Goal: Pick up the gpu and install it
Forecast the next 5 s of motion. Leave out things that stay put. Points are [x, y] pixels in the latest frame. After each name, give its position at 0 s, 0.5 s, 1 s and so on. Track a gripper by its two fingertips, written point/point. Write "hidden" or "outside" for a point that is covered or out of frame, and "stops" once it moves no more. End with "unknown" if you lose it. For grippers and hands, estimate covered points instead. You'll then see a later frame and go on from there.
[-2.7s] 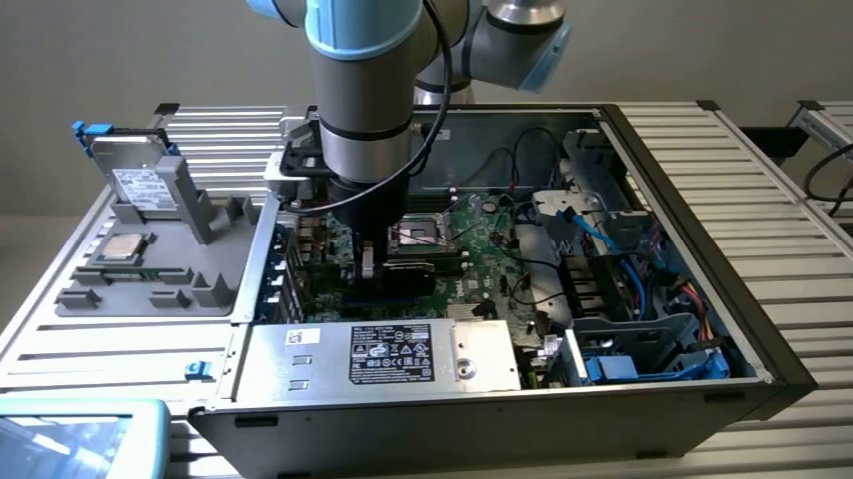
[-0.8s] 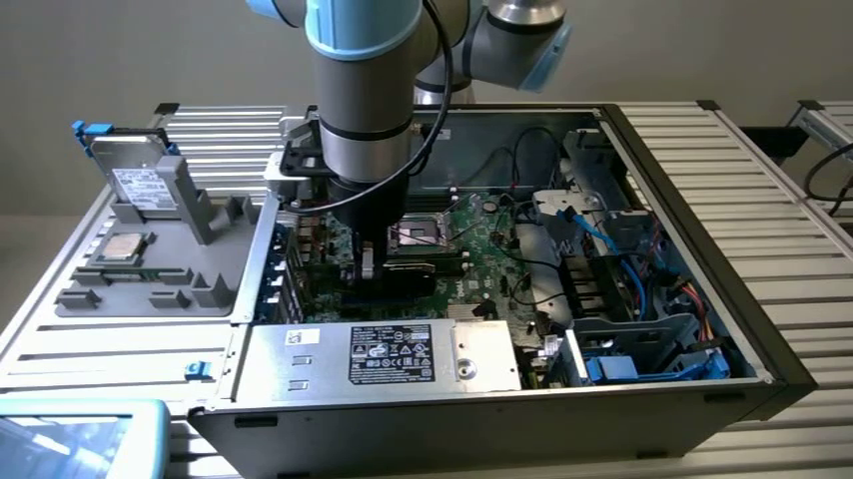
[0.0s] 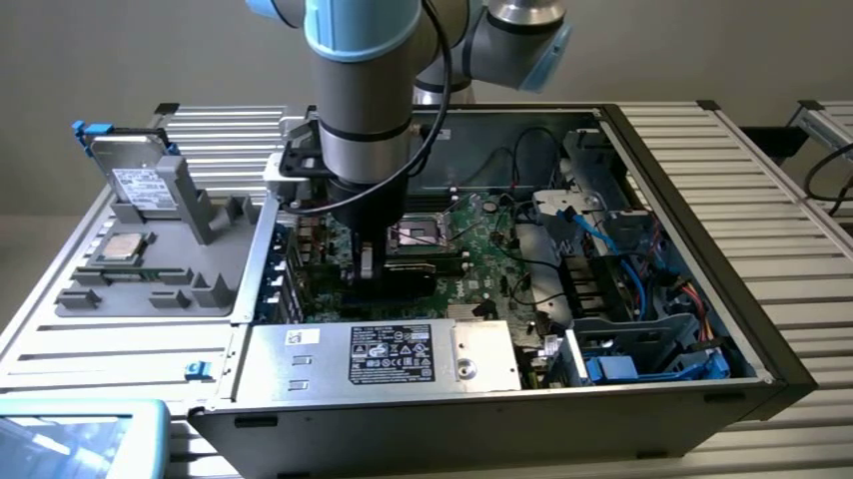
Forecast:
gripper: [373, 277]/[372, 296] [373, 268]/[372, 291] [371, 255]/[370, 279] [369, 243]/[367, 267] [368, 241]/[367, 265] [368, 241]/[367, 265] [368, 242]/[367, 264] [368, 249]/[367, 257] [367, 253]/[367, 255] stops

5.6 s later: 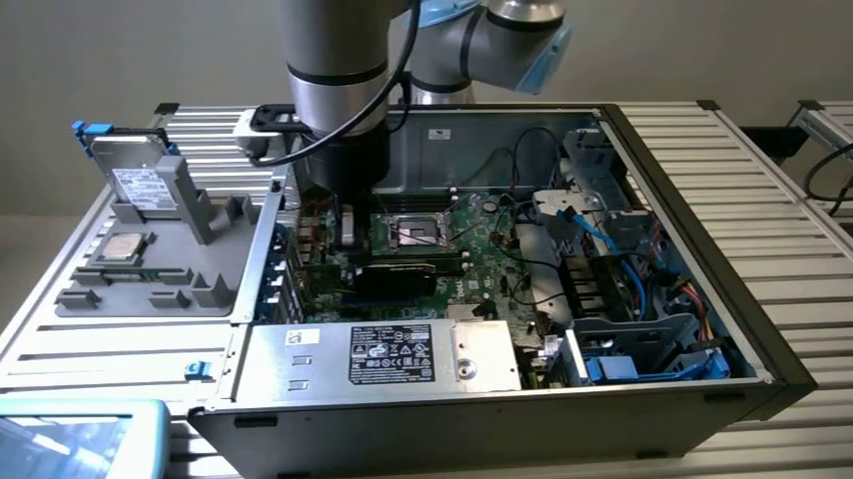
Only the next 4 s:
gripper: [361, 259]/[360, 260] [358, 261]/[358, 262] [357, 265]/[357, 266] [357, 257]/[356, 259] [372, 256]/[372, 257] [388, 257]/[388, 258] [388, 262]/[388, 263] [387, 264]/[387, 265] [386, 252]/[386, 253]

